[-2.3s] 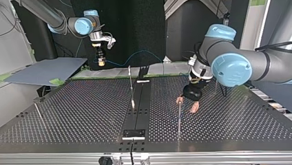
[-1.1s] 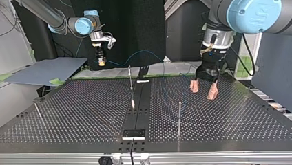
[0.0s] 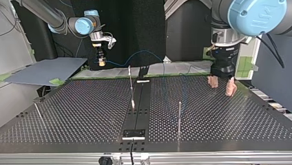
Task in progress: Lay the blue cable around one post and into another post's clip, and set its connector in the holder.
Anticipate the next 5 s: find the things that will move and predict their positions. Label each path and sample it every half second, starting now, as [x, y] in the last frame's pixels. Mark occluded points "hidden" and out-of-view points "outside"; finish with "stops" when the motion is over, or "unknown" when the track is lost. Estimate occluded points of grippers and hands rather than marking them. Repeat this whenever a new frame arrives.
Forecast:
robot's left gripper: [222, 83] [213, 88] [215, 94] [226, 107] [225, 110] [219, 108] [217, 105] [218, 105] [202, 95] [181, 84] [165, 71]

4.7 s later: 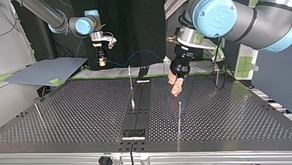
blue cable: [163, 80] [163, 80] [163, 80] [164, 80] [166, 79] [168, 78] [170, 78] [171, 77] [172, 77] stops
robot's left gripper: [174, 80] [161, 65] [156, 47] [156, 32] [154, 30] [152, 38] [149, 43] [147, 44] [140, 47] [142, 52] [142, 52]
robot's right gripper: [103, 62] [102, 62] [102, 62] [102, 63] [109, 58] [112, 57] [116, 56] [117, 57] [118, 57] [120, 55] [122, 55]

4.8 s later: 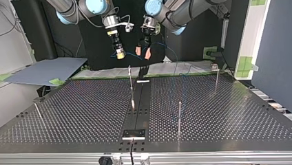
robot's left gripper: [143, 51] [143, 54] [146, 58] [146, 58] [150, 58] [147, 57] [145, 59] [144, 59] [146, 61] [144, 62] [143, 63]
robot's right gripper: [121, 55] [123, 54] [125, 52] [124, 51] [111, 49] [100, 54] [102, 57] [106, 56] [106, 60] [105, 64] [103, 65]

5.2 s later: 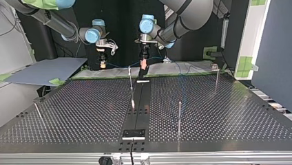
blue cable: [177, 79] [176, 80] [174, 81] [172, 82] [170, 83] [168, 83] [166, 84] stops
robot's left gripper: [143, 64] [142, 65] [143, 66] [143, 70] [143, 72] [143, 74] [142, 74] [144, 77] [145, 74] [145, 72] [143, 68]
robot's right gripper: [104, 64] [103, 67] [99, 69] [99, 70] [97, 73] [94, 74] [90, 76] [87, 77] [90, 76] stops

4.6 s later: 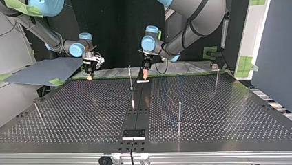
robot's left gripper: [145, 72] [143, 67] [139, 66] [138, 66] [138, 68] [138, 68] [138, 68] [138, 68] [143, 63] [147, 55] [156, 62]
robot's right gripper: [91, 76] [91, 76] [91, 76] [92, 76] [92, 76] [92, 76] [91, 76] [89, 81] [85, 87] [85, 85] [87, 81]

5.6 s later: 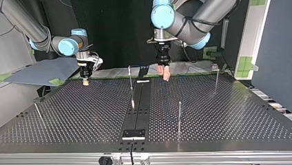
blue cable: [162, 83] [162, 83] [162, 83] [162, 83] [161, 83] [161, 84] [160, 84] [157, 85] [154, 86] [150, 88] [146, 88]
robot's left gripper: [162, 71] [175, 76] [171, 79] [181, 88] [182, 95] [200, 109] [193, 111] stops
robot's right gripper: [88, 81] [88, 81] [88, 81] [88, 81] [88, 81] [88, 81] [88, 81] [83, 80] [76, 81] [53, 96] [26, 104]

